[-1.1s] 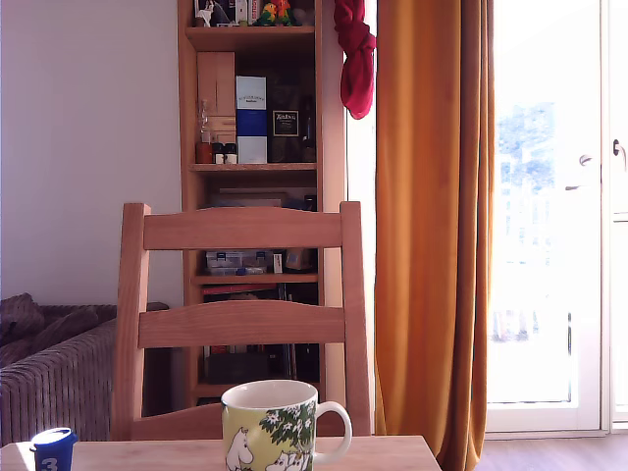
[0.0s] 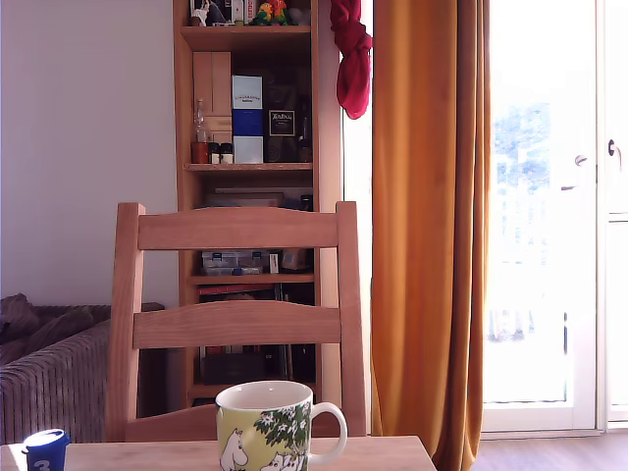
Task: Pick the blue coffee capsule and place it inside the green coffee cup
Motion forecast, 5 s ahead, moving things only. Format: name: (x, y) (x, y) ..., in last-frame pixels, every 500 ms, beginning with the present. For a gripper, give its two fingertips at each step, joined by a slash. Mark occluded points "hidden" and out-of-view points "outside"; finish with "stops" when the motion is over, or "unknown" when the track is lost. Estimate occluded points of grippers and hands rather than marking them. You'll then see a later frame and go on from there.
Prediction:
blue coffee capsule: (46, 456) (46, 456) (46, 456) (46, 456) (44, 456) (42, 457) (88, 420) (178, 321) (240, 313) hidden hidden
black robot gripper: outside outside (34, 380)/(2, 390) (68, 398)/(11, 407) (77, 443)/(18, 454) (69, 452)/(29, 459) (109, 403)/(75, 414) (194, 303)/(163, 320) (258, 296)/(225, 315) (265, 312)/(226, 333) (213, 288)/(195, 296)

